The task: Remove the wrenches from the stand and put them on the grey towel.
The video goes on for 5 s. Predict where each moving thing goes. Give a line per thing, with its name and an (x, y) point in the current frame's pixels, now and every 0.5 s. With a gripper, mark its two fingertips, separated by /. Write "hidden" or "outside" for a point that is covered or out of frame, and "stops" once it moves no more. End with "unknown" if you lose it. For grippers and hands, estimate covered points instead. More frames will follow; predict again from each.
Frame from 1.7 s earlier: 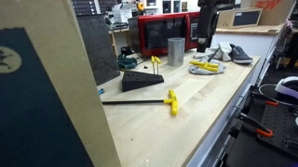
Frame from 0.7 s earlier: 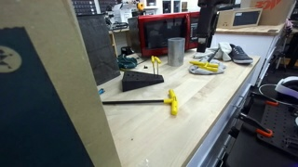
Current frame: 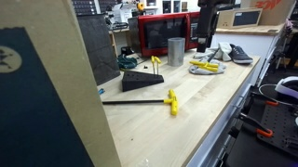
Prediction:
yellow T-handle wrench: (153, 64) (153, 64) (153, 64) (153, 64) (153, 64) (153, 64) (153, 64) (153, 64) (153, 64) (151, 63) (150, 58)
gripper: (206, 48)/(201, 52) (206, 48)/(201, 52) (197, 49)/(190, 53) (181, 47)/(166, 49) (171, 43)/(153, 41) (165, 45)/(146, 42) (163, 49)/(144, 46) (162, 54)/(143, 51) (154, 59)/(143, 57) (152, 59)/(149, 59) (150, 54)/(147, 54)

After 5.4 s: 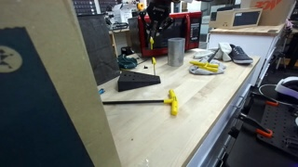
yellow T-handle wrench: (152, 47) (176, 23) (198, 27) (219, 34) (226, 38) (219, 42) (208, 56) (205, 61) stops
gripper: (153, 40)/(149, 39) (175, 14)/(172, 13) (204, 19)/(201, 19) (225, 32)/(222, 33) (225, 31)/(222, 32) (217, 34)/(215, 36) (215, 39)/(208, 44) (216, 34)/(202, 38) (215, 22)/(199, 20) (214, 24)/(199, 22) (214, 24)/(199, 22)

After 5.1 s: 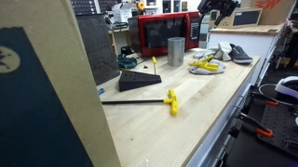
gripper: (214, 24)/(199, 22) (215, 24)/(199, 22) (215, 24)/(199, 22) (215, 24)/(199, 22) (214, 25)/(199, 22) (203, 31)/(187, 26) (186, 37)/(170, 32) (169, 45)/(153, 40) (160, 52)/(143, 46) (160, 59)/(143, 55) (157, 64)/(139, 59)

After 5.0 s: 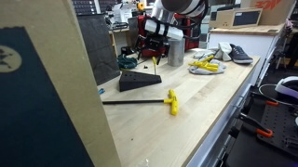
yellow T-handle wrench: (155, 64) (155, 64) (154, 64) (154, 65) (151, 65) (155, 61) (160, 57) (175, 56) (183, 57) (190, 46) (206, 39)
black wedge-shaped wrench stand: (138, 81) (138, 81) (138, 81) (138, 81) (135, 81) (139, 80) (142, 79) (158, 79) (166, 81) stops
gripper: (157, 64)/(139, 59) (155, 63)/(138, 59) (155, 64)/(137, 61) (157, 65)/(139, 63) (152, 68)/(143, 67) (149, 67)/(147, 67) (159, 60)/(156, 60) (175, 56)/(173, 56) (184, 59)/(182, 59) (184, 50)/(182, 51) (206, 33)/(205, 34)

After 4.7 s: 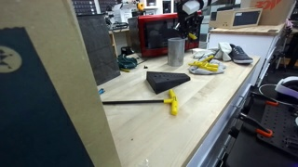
yellow T-handle wrench: (192, 41) (213, 38) (215, 41) (209, 48) (202, 55) (197, 60) stops
gripper: (191, 42)/(189, 43) (213, 34)/(212, 36) (217, 40)/(216, 41) (207, 46)/(206, 47) (204, 51)/(200, 56) (201, 44)/(188, 50) (196, 23)/(179, 22) (186, 28)/(168, 23) (193, 27)/(176, 24) (204, 13)/(188, 11) unknown

